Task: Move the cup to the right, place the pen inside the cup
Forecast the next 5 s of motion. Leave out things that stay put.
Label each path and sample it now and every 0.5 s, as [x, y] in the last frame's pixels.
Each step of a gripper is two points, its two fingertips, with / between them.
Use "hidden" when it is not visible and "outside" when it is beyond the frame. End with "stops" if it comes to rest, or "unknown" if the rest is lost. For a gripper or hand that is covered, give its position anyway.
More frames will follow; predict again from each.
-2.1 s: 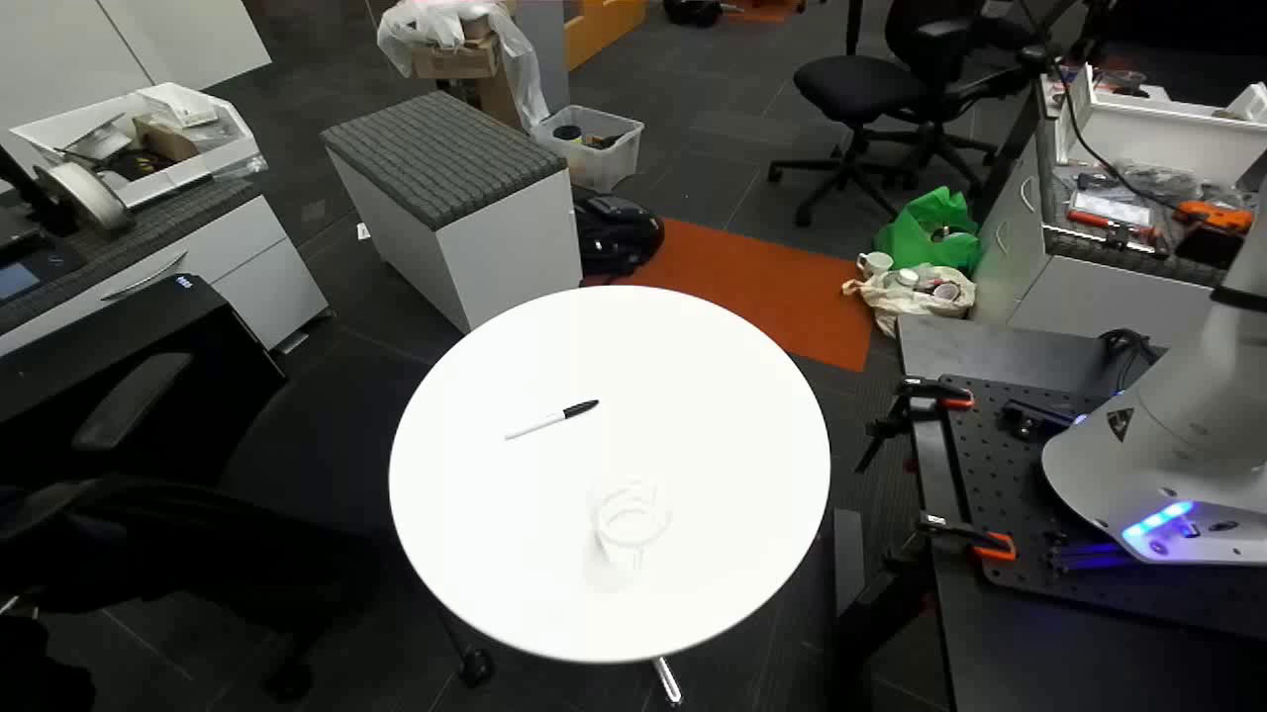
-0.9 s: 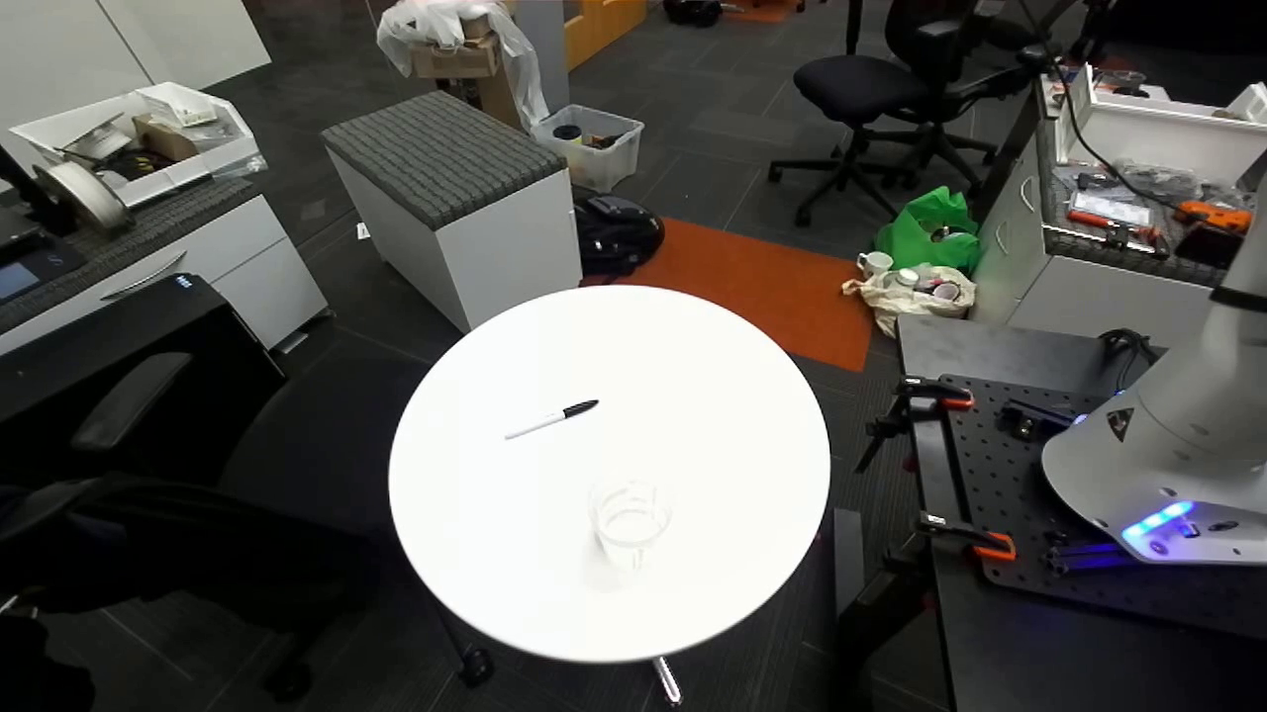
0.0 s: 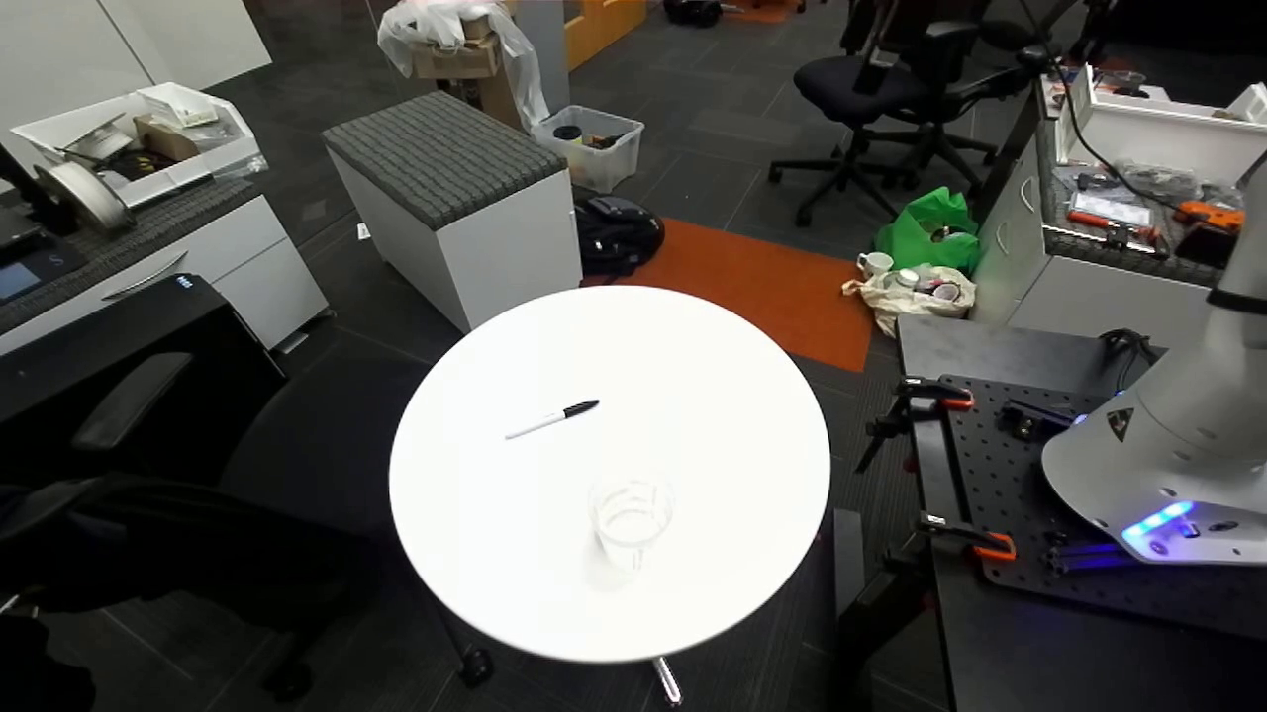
gripper: [845, 49]/[859, 90] [821, 102]/[830, 146] [766, 156]/[773, 212] [718, 220]/[721, 282] [681, 293]/[684, 360] [654, 327]/[654, 394] [637, 345]/[635, 410] [636, 344]/[634, 409] [638, 340]/[637, 401] [637, 377]/[642, 437] [624, 404]/[630, 465]

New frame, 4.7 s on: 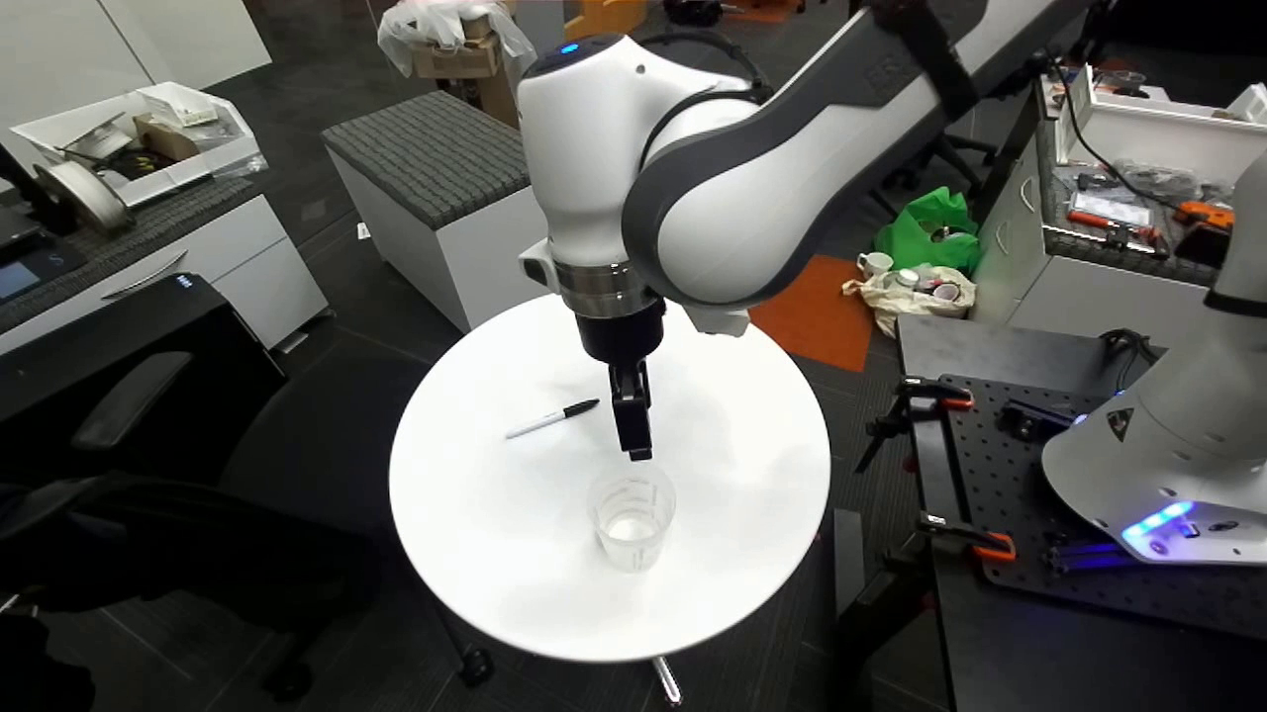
clear plastic cup: [631, 516] [631, 516] [631, 516] [631, 516] [612, 513] [597, 508] [582, 487] [563, 420] [563, 364] [580, 318] [601, 292]
gripper: [634, 392]/[640, 453] [612, 415]/[618, 477] [602, 439]/[606, 501] [603, 447]/[608, 500] [602, 466]/[604, 483] [597, 471]/[598, 474] [584, 447]/[584, 450] [566, 384]/[566, 386] [571, 331]/[571, 333] [596, 292]/[595, 294] [622, 267]/[621, 268]

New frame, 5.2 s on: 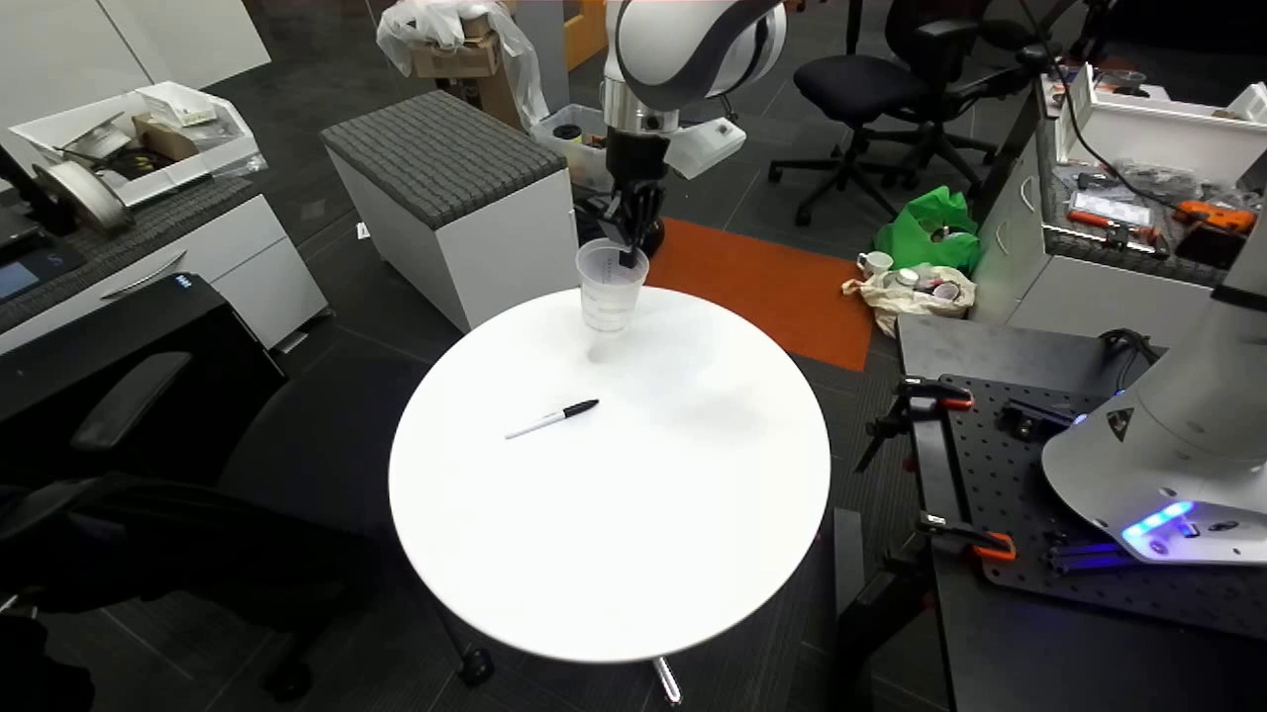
clear plastic cup: [610, 285] [623, 301] [628, 318] stops
gripper: [629, 263]/[627, 264] [645, 278]/[644, 279] [648, 291]/[647, 292] [645, 293]/[643, 294] [646, 290]/[629, 299] [654, 277]/[615, 296] [661, 262]/[619, 283] [666, 248]/[623, 272] [638, 233]/[602, 267] [619, 238]/[592, 282] [600, 257]/[594, 309]

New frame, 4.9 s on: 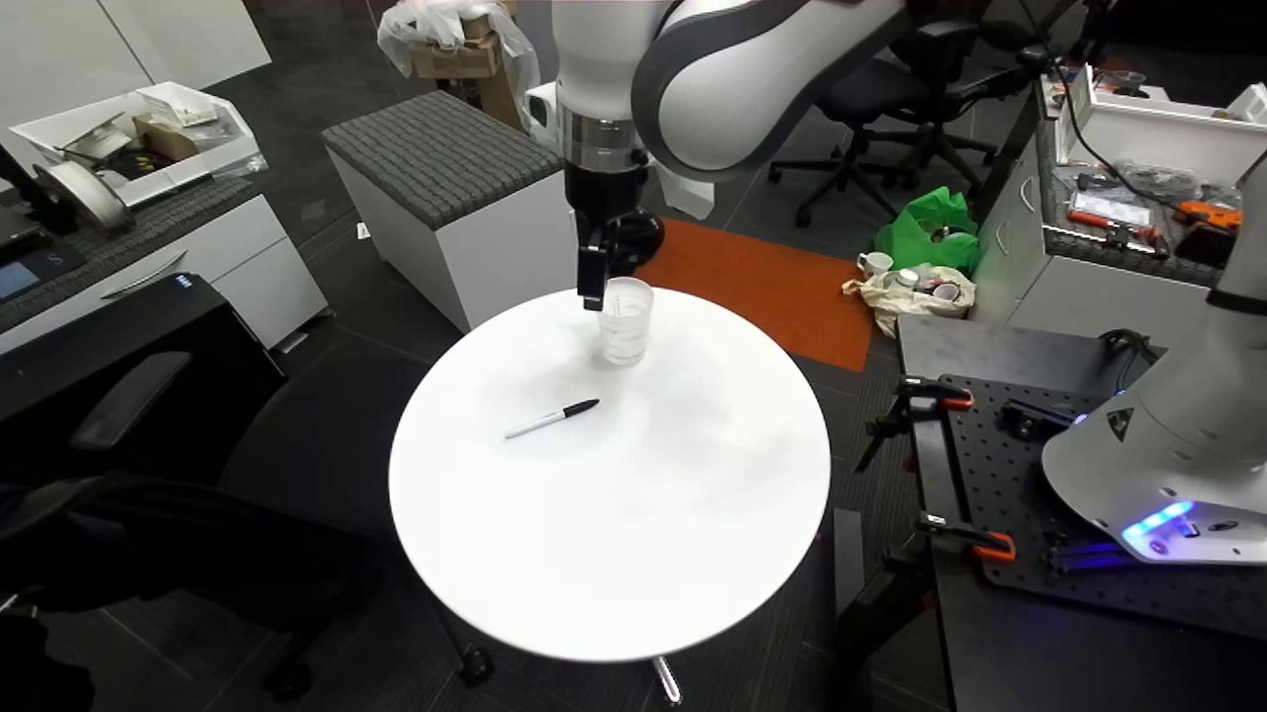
gripper: [602, 254]/[593, 305] [588, 277]/[599, 331] [567, 310]/[589, 361] [553, 342]/[581, 390] [550, 363]/[578, 407] [548, 376]/[573, 420] [545, 384]/[569, 426] [541, 389]/[564, 431] [541, 398]/[560, 434] [543, 412]/[550, 424] [541, 413]/[544, 419]

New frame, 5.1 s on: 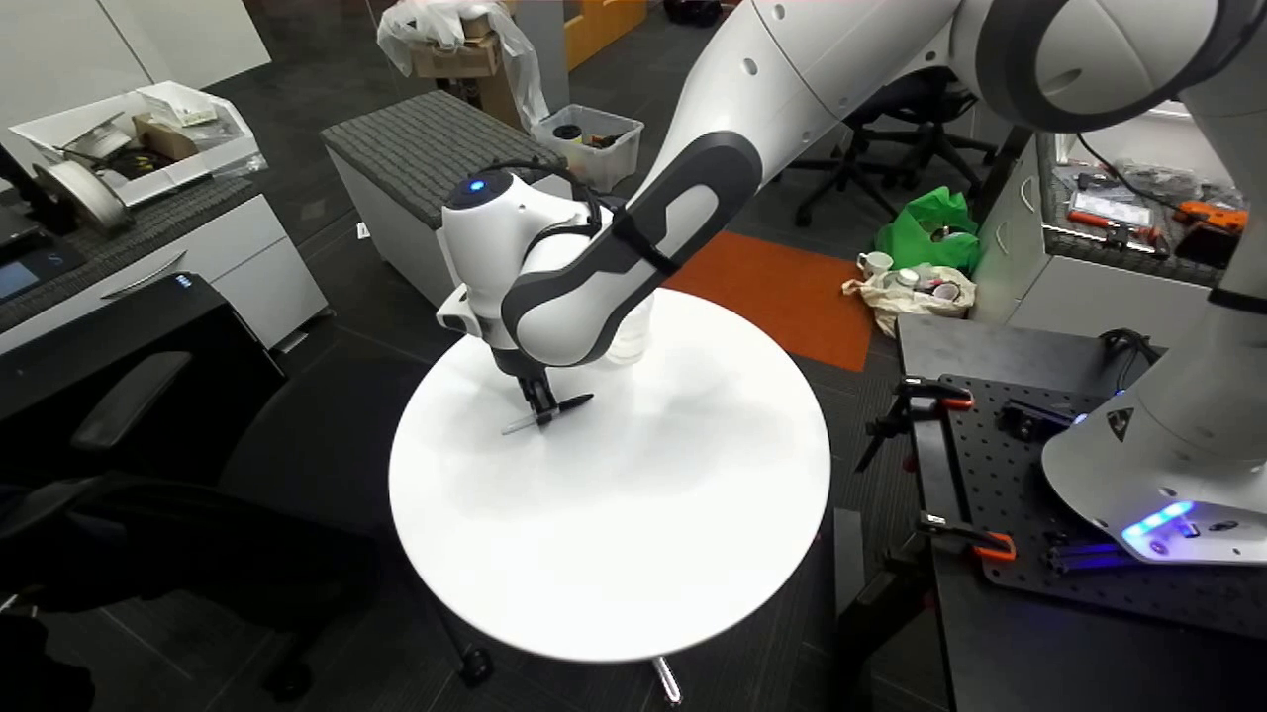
pen with black cap: [548, 413] [543, 405] [554, 409] [553, 435] [566, 425] [593, 395] [616, 361] [643, 325] [687, 296] [721, 268] [723, 241]
gripper: [541, 413]/[544, 419] [536, 405]/[538, 412] [548, 407]/[549, 415] [545, 435]/[545, 443] [560, 423]/[558, 433] [586, 392]/[583, 401] [610, 356]/[606, 364] [640, 321]/[635, 328] [690, 295]/[684, 303] [722, 268]/[718, 277] [717, 239]/[716, 248]

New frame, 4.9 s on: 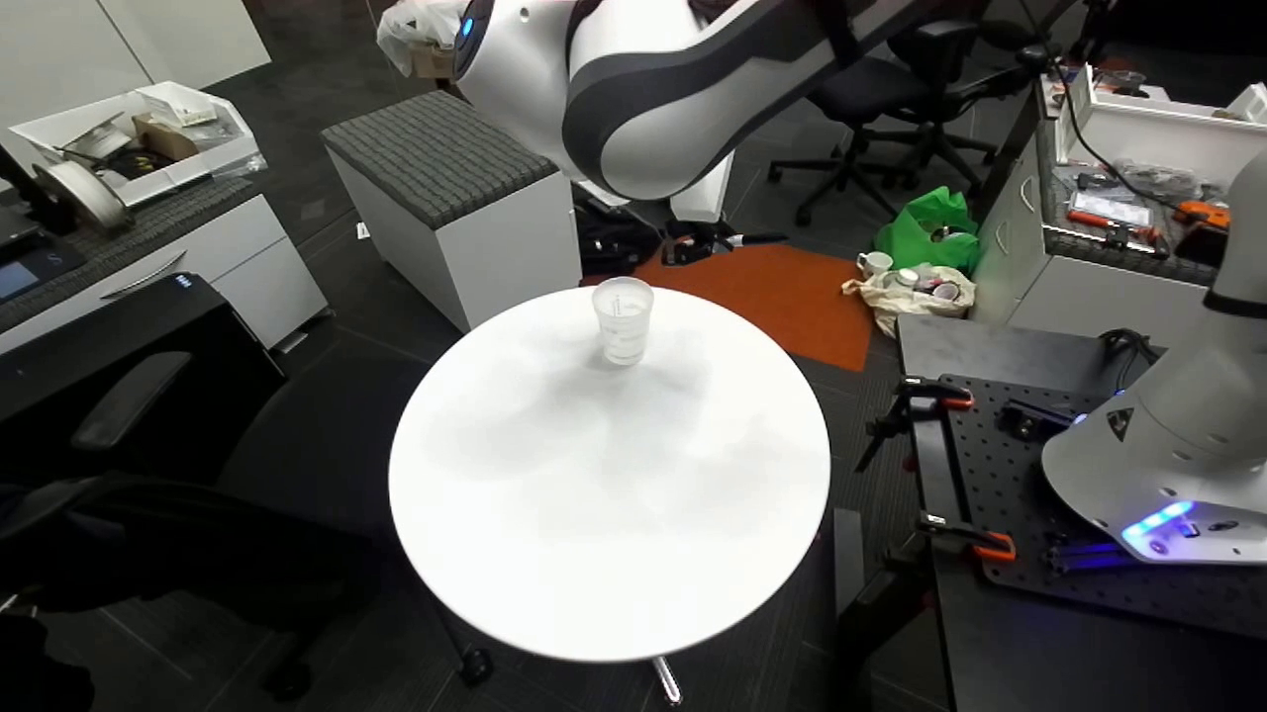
pen with black cap: [731, 241] [703, 239] [683, 243] [675, 258] [669, 275] [670, 273] [667, 263] [653, 256] [639, 253] [627, 261] [628, 279]
gripper: [726, 241]/[724, 251] [688, 241]/[690, 251] [675, 245]/[679, 253] [681, 250]/[686, 257] [685, 259]/[690, 266] [686, 259]/[692, 264] [675, 255]/[681, 260] [658, 239]/[664, 243] [642, 235]/[648, 238] [629, 244]/[635, 247] [620, 252]/[632, 257]

